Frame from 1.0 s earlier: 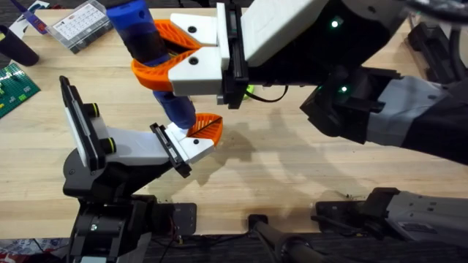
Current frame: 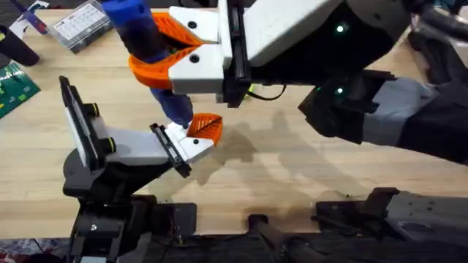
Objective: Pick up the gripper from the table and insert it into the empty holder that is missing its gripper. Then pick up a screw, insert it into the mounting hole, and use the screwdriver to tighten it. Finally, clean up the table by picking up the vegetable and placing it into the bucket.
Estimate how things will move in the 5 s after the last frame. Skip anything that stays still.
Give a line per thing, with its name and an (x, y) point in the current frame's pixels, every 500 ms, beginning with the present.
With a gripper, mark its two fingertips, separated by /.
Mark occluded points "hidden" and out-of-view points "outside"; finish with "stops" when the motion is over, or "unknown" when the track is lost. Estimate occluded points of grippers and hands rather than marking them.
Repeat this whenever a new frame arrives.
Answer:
blue electric screwdriver: (149, 59) (147, 56) (146, 52) (149, 54) (150, 56) (150, 56) (156, 44) (163, 29) (178, 20) (225, 32) (263, 42)
robot's right gripper: (128, 49)/(128, 49) (128, 49)/(128, 48) (122, 41)/(122, 40) (125, 45)/(125, 45) (127, 43)/(127, 43) (128, 45)/(128, 45) (127, 44)/(127, 44) outside outside (212, 11)/(212, 11) (248, 37)/(248, 37)

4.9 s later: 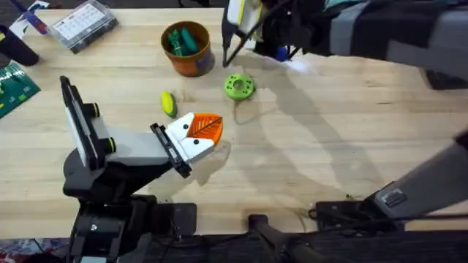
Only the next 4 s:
robot's right gripper: (244, 32)/(244, 32) (254, 46)/(254, 45) (253, 53)/(256, 22) stops

